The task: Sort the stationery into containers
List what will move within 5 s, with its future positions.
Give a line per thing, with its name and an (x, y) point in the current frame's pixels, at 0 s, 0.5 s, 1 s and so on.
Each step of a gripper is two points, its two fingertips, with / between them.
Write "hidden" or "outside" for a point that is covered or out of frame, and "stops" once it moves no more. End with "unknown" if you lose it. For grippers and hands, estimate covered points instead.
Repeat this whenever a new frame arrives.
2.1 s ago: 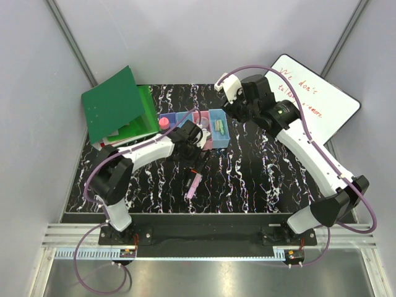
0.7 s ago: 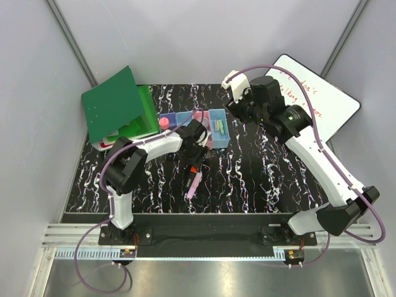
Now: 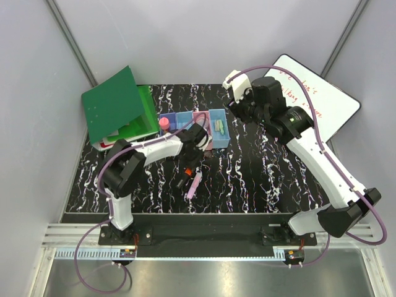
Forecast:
black highlighter with orange cap: (184, 178) (183, 149) (186, 118) (187, 123) (187, 128) (187, 133) (189, 135) (190, 136) (191, 136) hidden hidden
robot's left gripper: (190, 168)/(192, 170) (189, 135)/(192, 137) (188, 102)/(192, 104) (186, 104)/(189, 104) (184, 121)/(188, 121) (184, 124)/(188, 125) (181, 123)/(193, 124) (192, 118)/(192, 118) (187, 125)/(190, 127) (179, 169)/(189, 174) (188, 184)/(196, 189)

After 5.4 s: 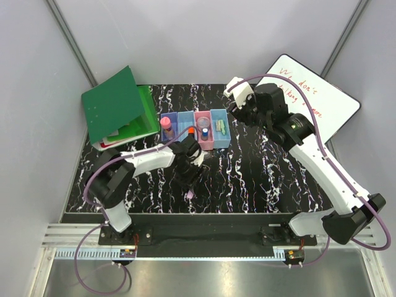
pink highlighter: (194, 186) (196, 185) (196, 185) (198, 170) hidden hidden hidden (201, 174) stops
robot's left gripper: (187, 189)/(196, 193) (190, 189)/(194, 191) (191, 188)/(194, 190) (192, 171)/(193, 174) (196, 164)/(196, 168) (194, 166)/(192, 169) (203, 164)/(193, 175) (208, 148)/(205, 165) (212, 168)/(220, 175) (206, 176)/(216, 181) (211, 173)/(221, 178)

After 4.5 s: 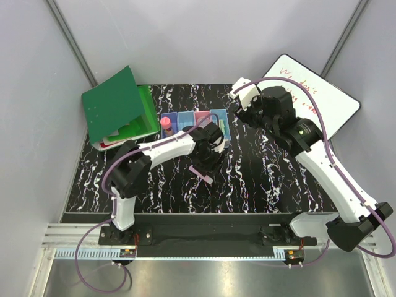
pink highlighter: (201, 174) (201, 174) (200, 175) (196, 177) (196, 177) (197, 171) (196, 166) (195, 153) (192, 127) (188, 127) (186, 130)
robot's left gripper: (206, 176)/(216, 181) (212, 173)/(221, 178) (211, 177)/(219, 182) (198, 186)/(205, 191) (197, 172)/(204, 177) (198, 168)/(206, 172) (201, 169)/(202, 170) (201, 140)/(204, 141) (191, 120)/(194, 121) (188, 118)/(191, 119) (184, 126)/(188, 126)

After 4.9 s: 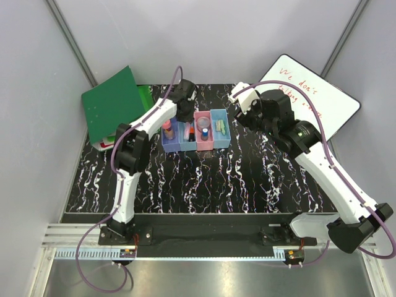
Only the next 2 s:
robot's left gripper: (186, 121)/(190, 122) (180, 126)/(191, 126) (187, 122)/(187, 122) (178, 104)/(185, 105) (126, 121)/(149, 134)
robot's right gripper: (243, 118)/(252, 107) (243, 118)/(252, 107) (243, 118)/(253, 107) (242, 120)/(256, 105) (248, 129)/(269, 113)

